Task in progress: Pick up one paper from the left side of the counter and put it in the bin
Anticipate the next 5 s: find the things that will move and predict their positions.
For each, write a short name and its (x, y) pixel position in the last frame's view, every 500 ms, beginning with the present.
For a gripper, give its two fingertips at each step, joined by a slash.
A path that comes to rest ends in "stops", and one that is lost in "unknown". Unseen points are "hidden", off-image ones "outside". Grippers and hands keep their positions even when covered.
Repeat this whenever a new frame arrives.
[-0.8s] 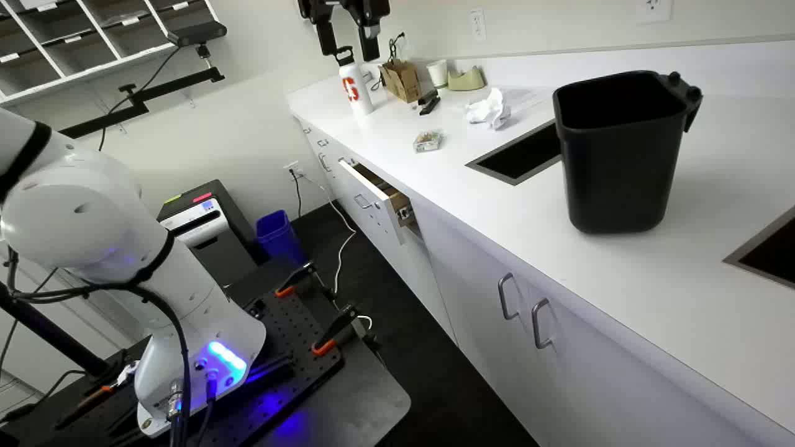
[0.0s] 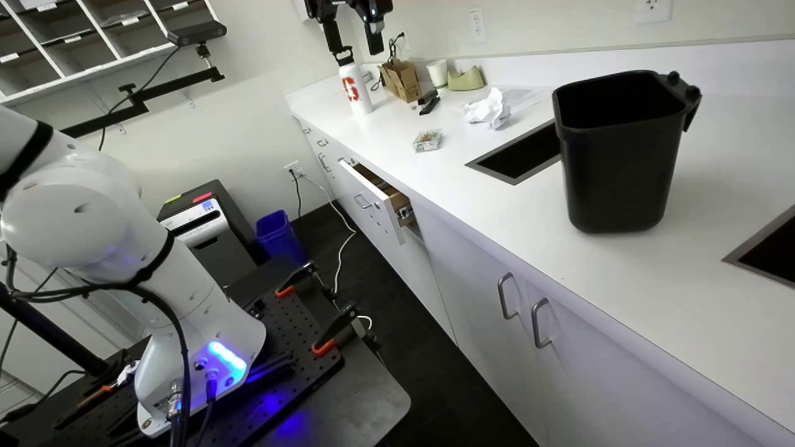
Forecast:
crumpled white paper: (496, 108) (496, 108) (496, 108) (496, 108) (496, 108) (495, 108) (495, 108) (495, 108) (505, 85) (528, 38) (526, 14)
gripper: (378, 54)/(340, 51) (413, 50)/(379, 54) (437, 60)/(405, 65) (450, 62)/(422, 62) (487, 82)/(463, 78) (504, 95)/(482, 89) (505, 109)/(491, 105) (502, 106)/(500, 105) (513, 85)/(512, 85) (535, 31)/(534, 31) outside

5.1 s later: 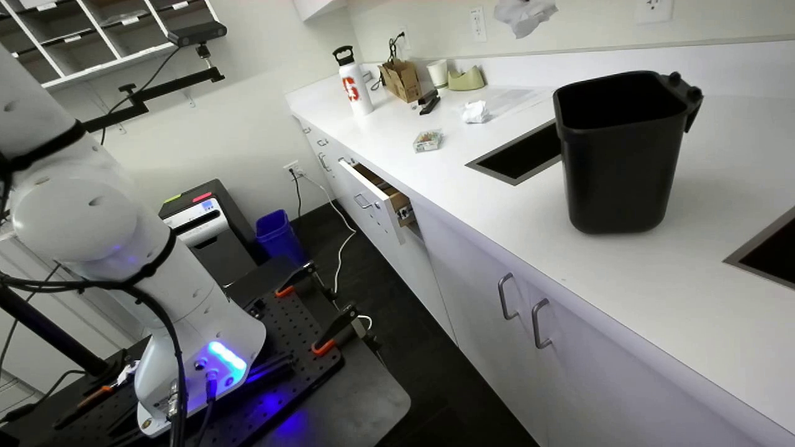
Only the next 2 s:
crumpled white paper: (525, 11) (515, 15) (578, 20) (592, 57) (609, 123)
gripper: outside outside outside (603, 53)/(601, 49) (615, 50)/(606, 33)

